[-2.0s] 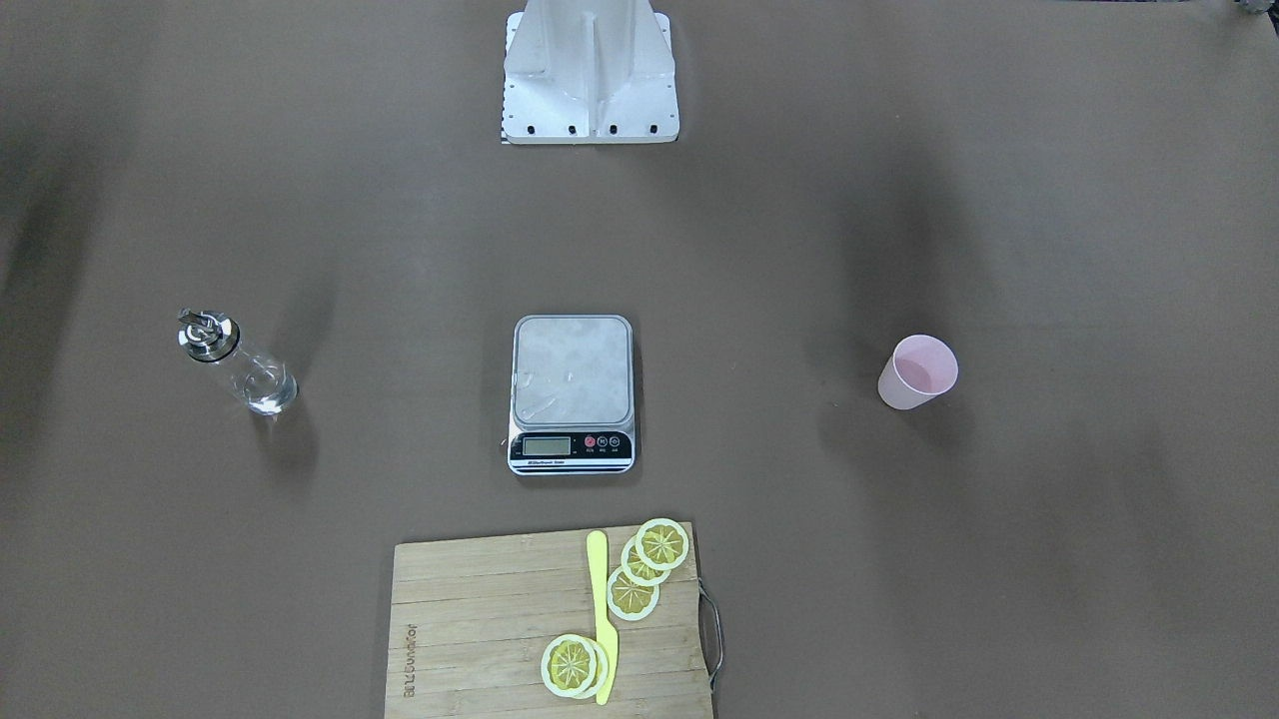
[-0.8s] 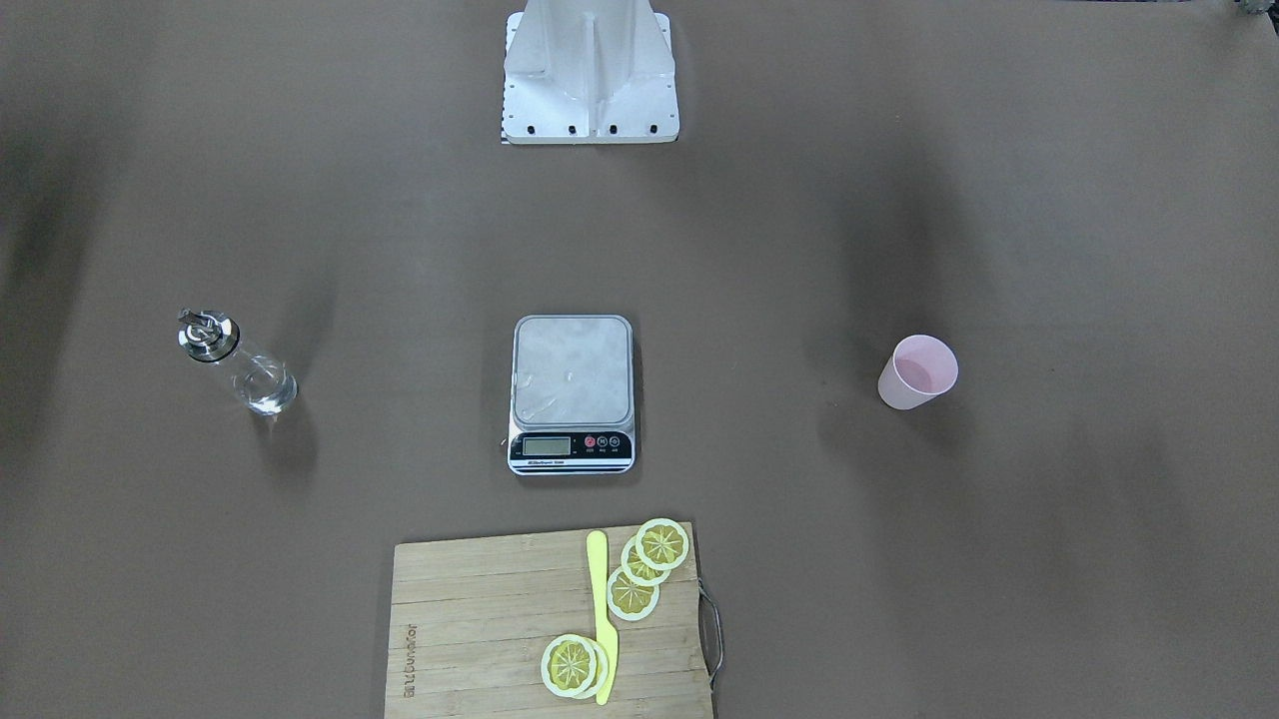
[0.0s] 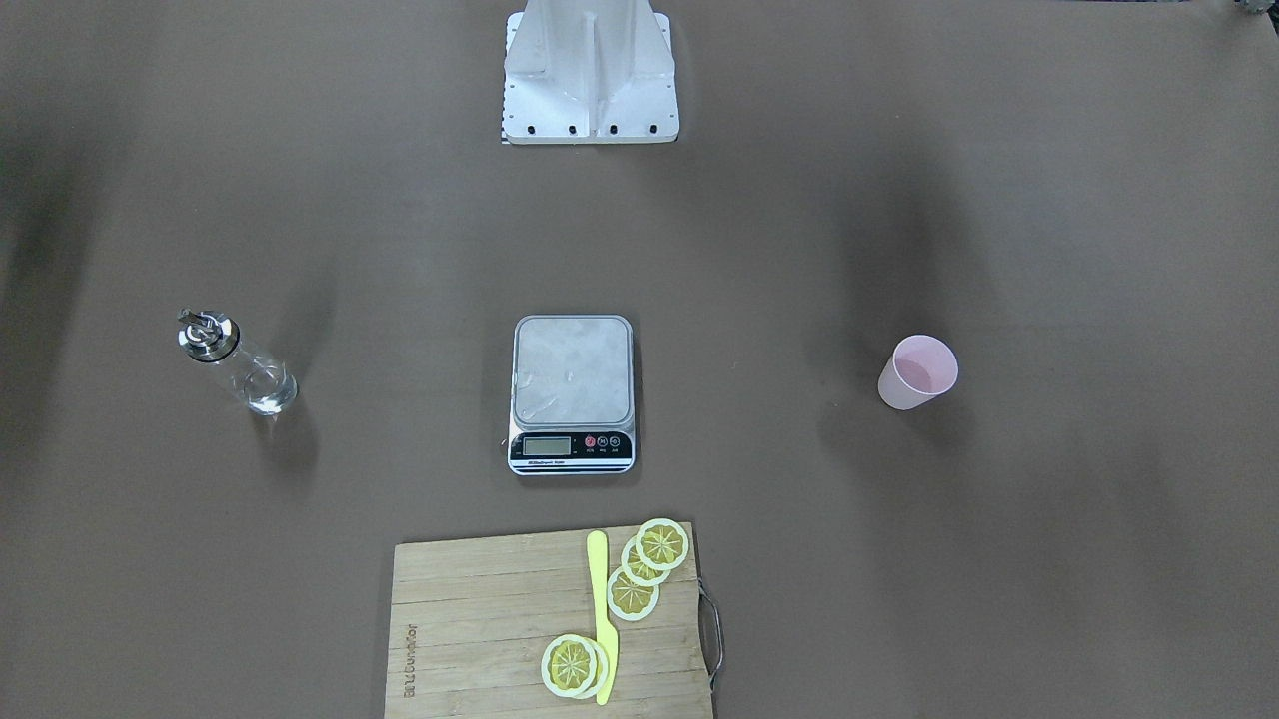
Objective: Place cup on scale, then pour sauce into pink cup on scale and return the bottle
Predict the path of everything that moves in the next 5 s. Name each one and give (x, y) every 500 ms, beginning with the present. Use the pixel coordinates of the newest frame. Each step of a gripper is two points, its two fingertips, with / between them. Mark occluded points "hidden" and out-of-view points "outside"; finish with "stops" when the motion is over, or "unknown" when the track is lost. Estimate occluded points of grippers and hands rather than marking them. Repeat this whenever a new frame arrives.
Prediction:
pink plastic cup: (917, 372) (917, 372) (917, 372) (917, 372) (917, 372) (917, 372) (917, 372) (917, 372) (912, 370) (897, 365) (802, 354)
robot's left gripper: outside outside outside outside outside (1097, 294)/(1030, 304) (1009, 340)/(943, 349) (978, 355)/(915, 363) (954, 365)/(924, 369) (924, 361)/(922, 361) (838, 350)/(835, 351)

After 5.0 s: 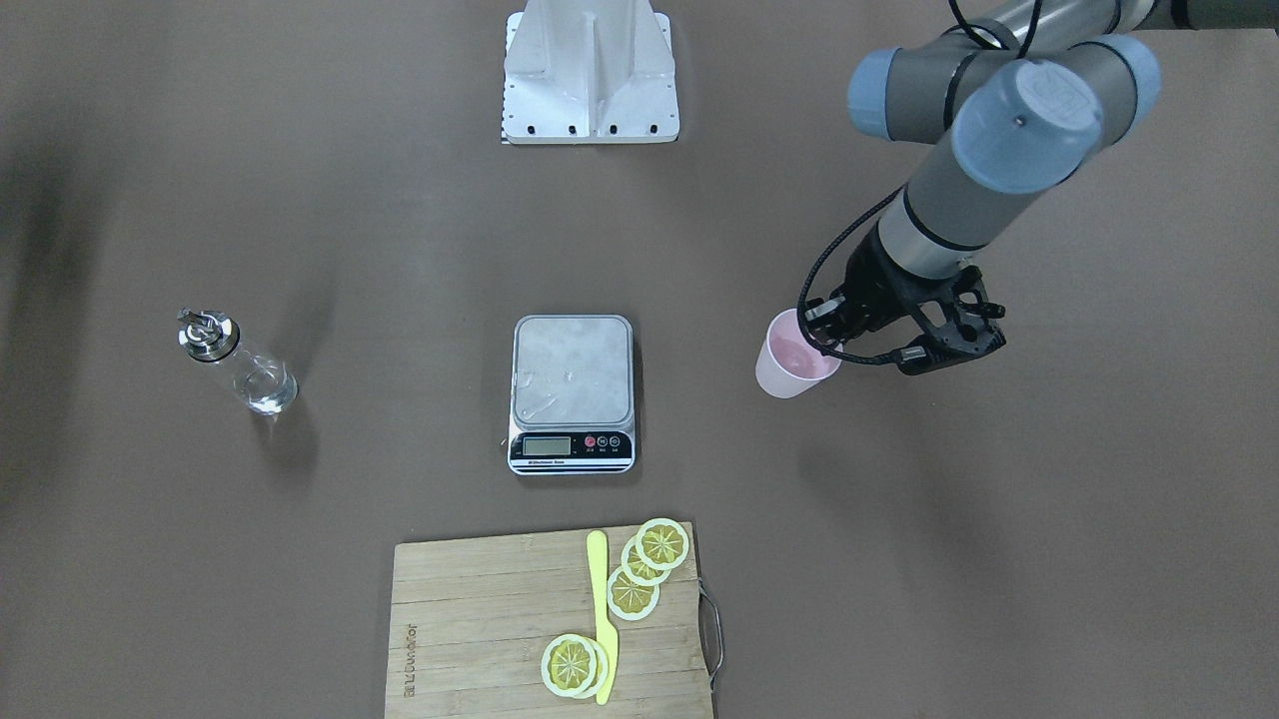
pink plastic cup: (795, 354) (663, 329) (597, 337) (580, 342) stops
robot's left gripper: (826, 347)/(824, 347) (686, 313)/(685, 314) (619, 333)/(617, 334) (609, 330)/(607, 331) (606, 336)/(604, 336) (619, 331)/(588, 341) (661, 308)/(591, 327) (750, 284)/(680, 297) (779, 284)/(709, 299) (800, 289)/(730, 305) (816, 292)/(747, 310)
robot's right gripper: outside outside outside outside outside outside outside outside (41, 217)/outside (73, 223)/outside (140, 237)/(48, 268)

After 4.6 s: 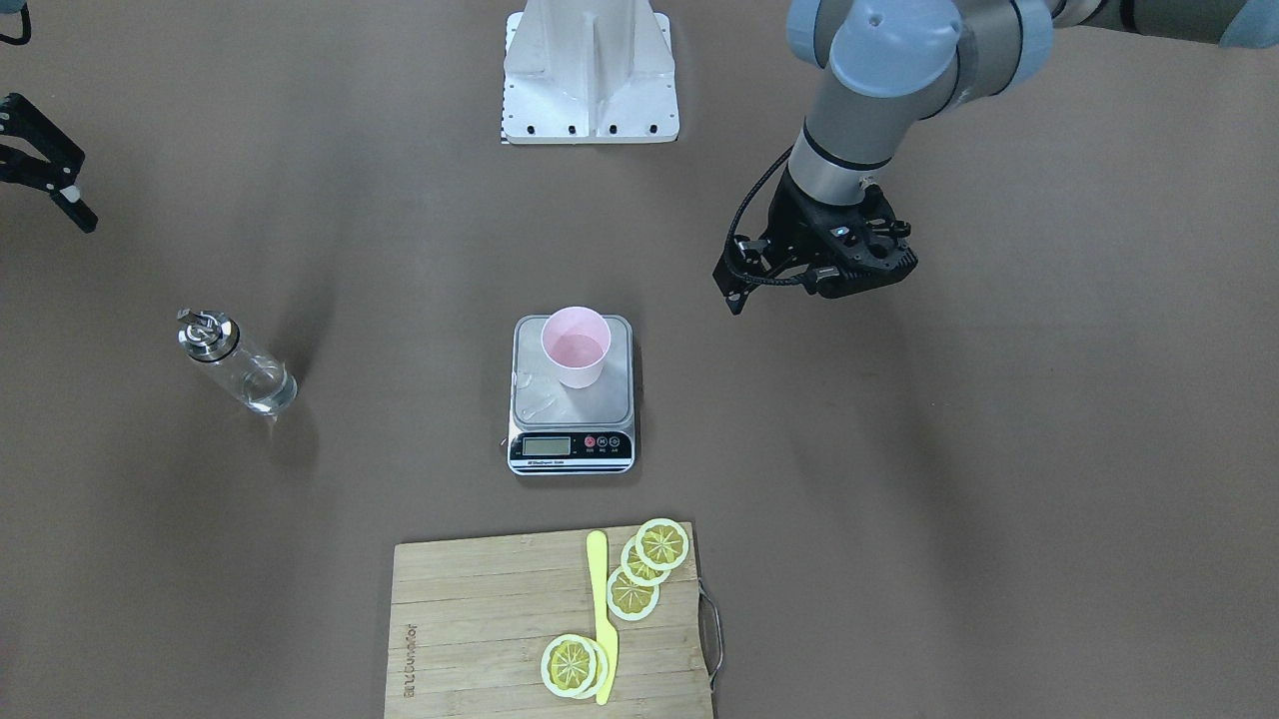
robot's right gripper: (90, 230)/outside (145, 231)/(55, 262) (167, 218)/(82, 250) (222, 241)/(137, 268) (232, 271)/(152, 301) (253, 296)/(174, 326) (264, 319)/(185, 347) (267, 336)/(189, 364) (275, 355)/(201, 384) (285, 358)/(209, 388) (280, 367)/(218, 392)

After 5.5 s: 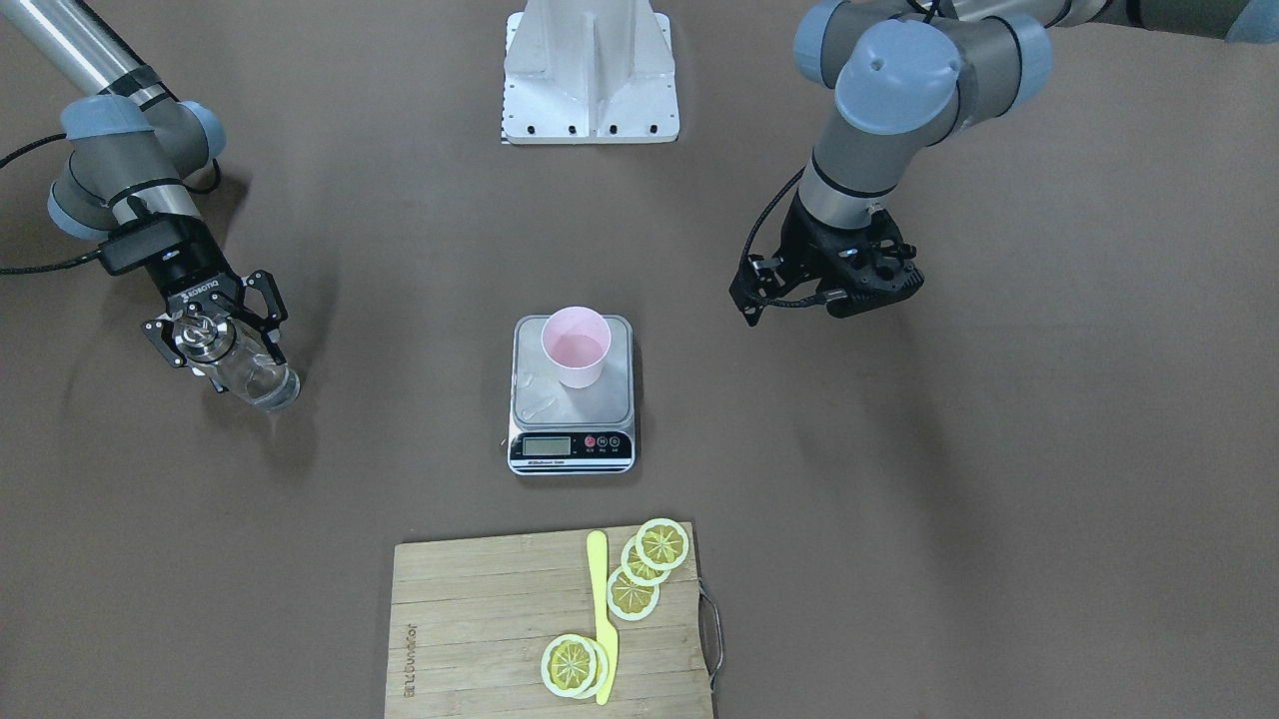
clear glass bottle with metal spout: (240, 364) (245, 349) (261, 349) (321, 345) (396, 336) (413, 328) (415, 330) (417, 337) (419, 346) (422, 355) (431, 352)
robot's left gripper: (819, 299)/(752, 318) (820, 300)/(753, 319) (824, 304)/(755, 321) (879, 312)/(806, 323) (945, 323)/(870, 333) (973, 324)/(896, 333) (974, 325)/(898, 334) (977, 327)/(901, 336) (980, 331)/(904, 340) stops
robot's right gripper: (278, 368)/(228, 392) (291, 357)/(235, 383) (288, 361)/(222, 379) (344, 371)/(281, 384) (411, 357)/(362, 363) (413, 348)/(379, 348) (405, 349)/(386, 346) (408, 362)/(397, 360) (399, 377)/(397, 375) (398, 377)/(403, 375) (412, 374)/(411, 369)

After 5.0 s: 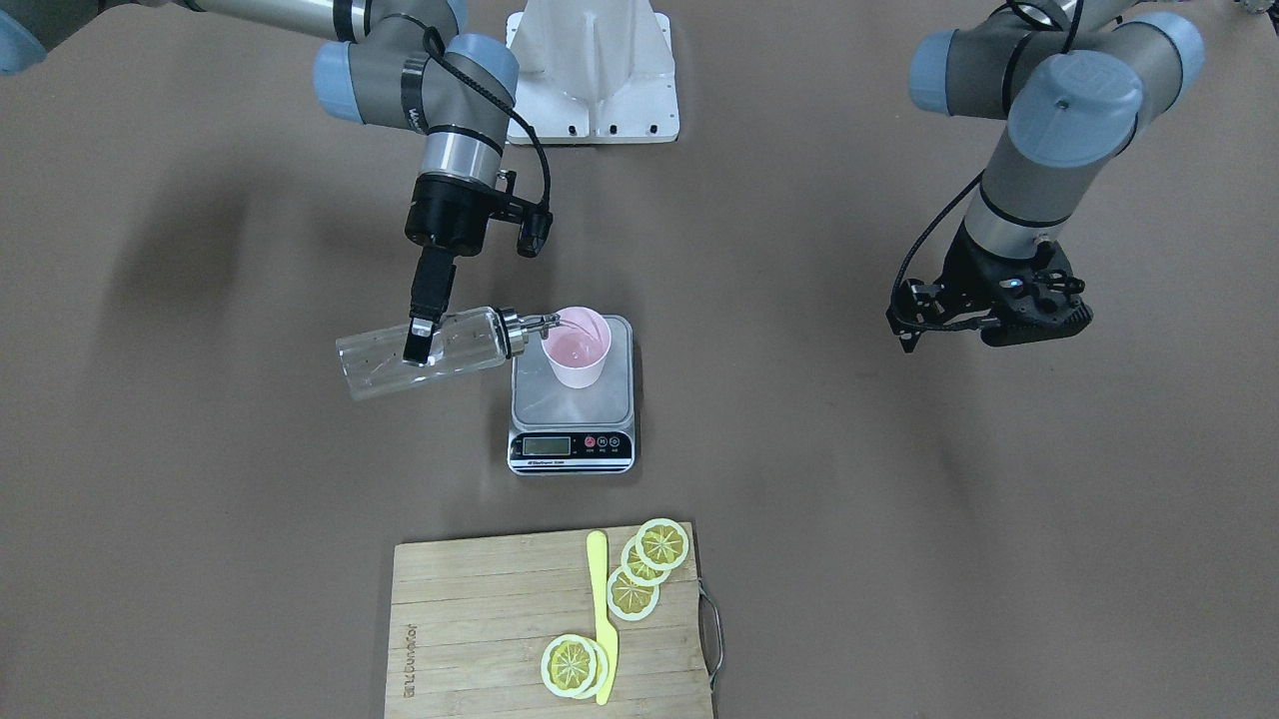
clear glass bottle with metal spout: (432, 352) (438, 350) (423, 348) (363, 345) (304, 342) (246, 365) (189, 394) (149, 415) stops
robot's right gripper: (413, 373)/(411, 369) (430, 373)/(412, 369) (432, 371)/(392, 373) (374, 364)/(314, 372) (335, 358)/(270, 372) (278, 375)/(215, 390) (226, 412)/(169, 426) (191, 426)/(136, 441) stops

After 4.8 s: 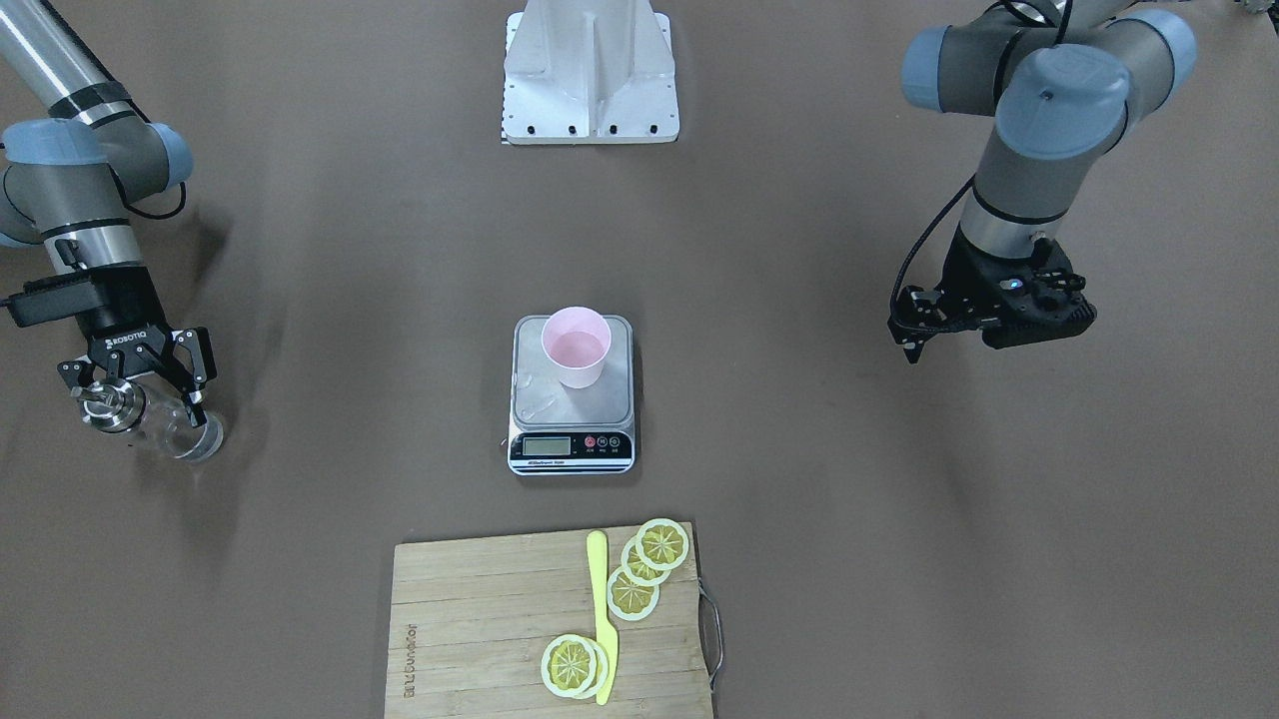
robot's left gripper: (989, 344)/(912, 356) (989, 344)/(912, 356) (990, 344)/(912, 356) (989, 344)/(912, 356) (990, 343)/(912, 356) (991, 343)/(914, 355) (990, 343)/(913, 355) (986, 344)/(909, 355) (991, 346)/(914, 358) (1022, 344)/(944, 357) (1253, 323)/(1163, 326)
robot's right gripper: (195, 428)/(139, 443) (202, 422)/(132, 441) (198, 411)/(116, 433) (175, 376)/(93, 398) (153, 304)/(73, 331) (106, 249)/(27, 282) outside outside outside outside outside

